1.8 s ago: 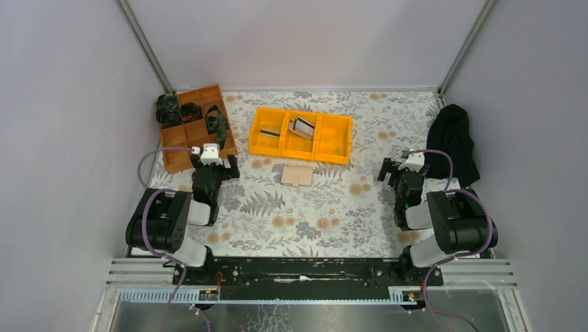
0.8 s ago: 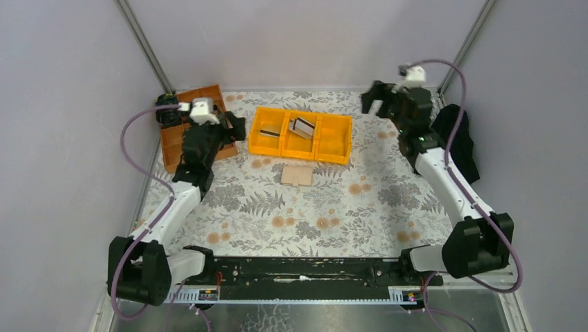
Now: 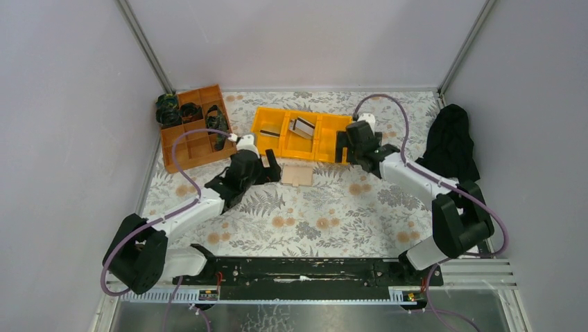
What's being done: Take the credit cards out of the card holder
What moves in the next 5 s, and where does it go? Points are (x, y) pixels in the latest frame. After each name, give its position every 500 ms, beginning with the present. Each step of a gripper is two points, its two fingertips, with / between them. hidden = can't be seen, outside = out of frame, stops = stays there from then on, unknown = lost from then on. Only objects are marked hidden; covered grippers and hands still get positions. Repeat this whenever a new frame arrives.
beige card holder: (297, 175) (297, 175) (297, 175) (296, 175) (293, 175) (295, 175) (317, 170) (346, 181) (363, 198) (368, 201) (368, 201)
robot's left gripper: (257, 171)/(281, 169) (272, 180)/(291, 182) (273, 182)/(285, 182) (253, 181)/(274, 175) (253, 181)/(274, 175) (253, 182)/(274, 175) (254, 182)/(275, 176) (256, 183)/(276, 176) stops
robot's right gripper: (340, 154)/(366, 154) (341, 157)/(356, 158) (313, 165)/(329, 166) (304, 170)/(316, 171) (304, 173)/(307, 174) (305, 174)/(305, 174) (322, 163)/(322, 163) (353, 156)/(353, 156) (337, 165)/(337, 165) (342, 165)/(368, 161) (345, 184)/(357, 181)

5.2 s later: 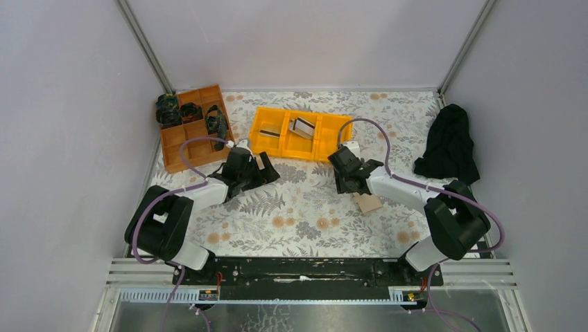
beige card holder: (368, 201) (368, 201) (371, 201) (373, 201) (373, 201) (373, 201) (372, 202) (358, 198) (327, 185) (291, 172) (294, 172)
robot's right gripper: (344, 187)/(358, 184) (346, 191)/(359, 189) (357, 189)/(359, 189) (363, 184)/(363, 184) (353, 188)/(373, 187) (357, 192)/(370, 192) (363, 191)/(363, 191) (357, 184)/(357, 184) (308, 169)/(308, 169) (318, 182)/(318, 182) (315, 182)/(327, 183)

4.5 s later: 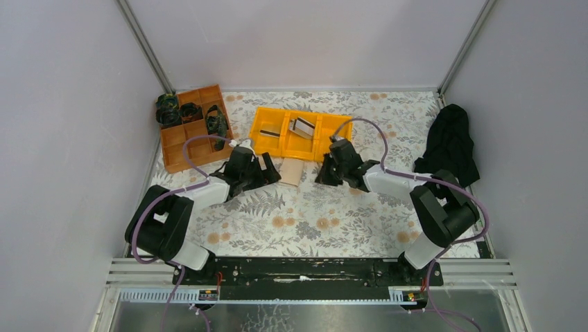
beige card holder: (291, 172) (294, 172) (296, 172) (298, 172) hidden hidden hidden (300, 187) stops
robot's left gripper: (261, 183)/(281, 177) (266, 181)/(286, 177) (280, 178)/(290, 177) (287, 176)/(287, 176) (279, 168)/(279, 168) (284, 180)/(284, 180) (292, 186)/(304, 192) (277, 165)/(302, 167) (258, 146)/(282, 142) (264, 136)/(286, 131) (267, 141)/(288, 135)
robot's right gripper: (315, 180)/(315, 180) (316, 182)/(327, 183) (319, 182)/(331, 182) (321, 181)/(333, 181) (323, 182)/(334, 182) (332, 179)/(343, 180) (339, 176)/(351, 178) (344, 174)/(354, 175) (343, 153)/(343, 153) (346, 147)/(346, 147) (347, 140)/(347, 140)

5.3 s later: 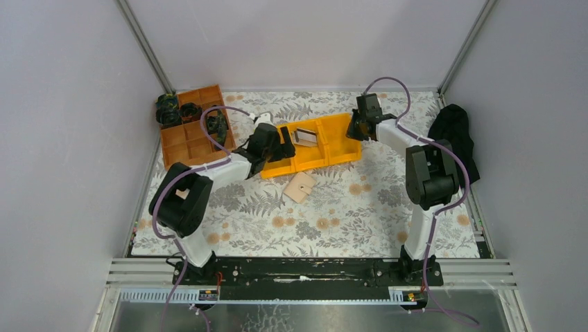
robot's left gripper: (273, 153)/(294, 148) (272, 159)/(295, 155) (264, 152)/(286, 146) (265, 141)/(288, 135) (285, 161)/(308, 164) (286, 179)/(310, 182) (296, 194)/(318, 199) (298, 195)/(319, 202) (252, 185)/(274, 179) (251, 189)/(273, 183) (253, 191)/(274, 185)
robot's right gripper: (349, 133)/(349, 133) (350, 137)/(350, 137) (335, 144)/(338, 144) (332, 145)/(336, 145) (323, 166)/(325, 165) (336, 172)/(356, 171) (335, 170)/(350, 168) (325, 177)/(333, 175) (296, 179)/(310, 172) (291, 190)/(304, 182) (294, 189)/(305, 183)

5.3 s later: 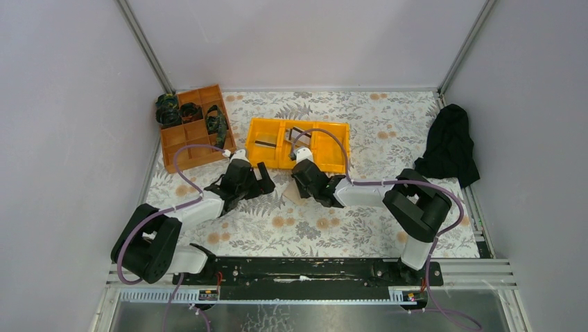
beige card holder: (300, 189) (300, 189) (300, 188) (300, 190) (301, 193) (302, 197) (305, 192) (309, 189) (312, 191) (314, 196) (318, 199)
robot's left gripper: (253, 191)/(274, 185) (253, 191)/(275, 185) (255, 191)/(277, 186) (261, 192)/(280, 188) (291, 196)/(291, 196) (300, 209)/(300, 209) (306, 204)/(306, 204) (307, 203)/(307, 203) (293, 198)/(311, 196) (285, 192)/(304, 193) (287, 190)/(303, 189)
robot's right gripper: (300, 186)/(303, 184) (307, 188)/(307, 188) (308, 185)/(308, 185) (303, 191)/(303, 191) (304, 196)/(304, 196) (305, 195)/(305, 195) (308, 192)/(308, 192) (315, 193)/(315, 193) (316, 190)/(316, 190) (315, 178)/(315, 178) (325, 180)/(325, 180)

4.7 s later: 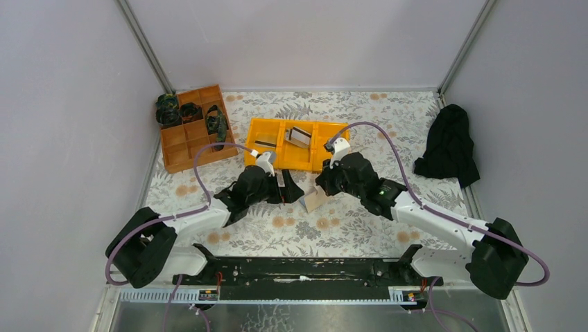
beige card holder: (314, 198) (320, 200) (325, 202) (331, 204) (334, 202) (334, 209) (335, 207) (329, 204) (325, 200) (325, 195) (326, 193)
robot's left gripper: (285, 192)/(304, 193) (295, 192)/(301, 192) (318, 195)/(318, 195) (327, 208)/(327, 208) (334, 211)/(334, 211) (333, 210)/(333, 210) (331, 207)/(331, 207) (322, 199)/(322, 199) (313, 193)/(314, 193) (298, 193)/(321, 192) (308, 193)/(308, 193)
robot's right gripper: (317, 180)/(317, 180) (330, 183)/(330, 183) (335, 188)/(335, 188) (342, 190)/(342, 190) (345, 195)/(345, 195) (337, 205)/(351, 201) (339, 190)/(346, 188) (330, 214)/(330, 214) (327, 216)/(327, 216) (334, 206)/(334, 206) (338, 192)/(338, 192)

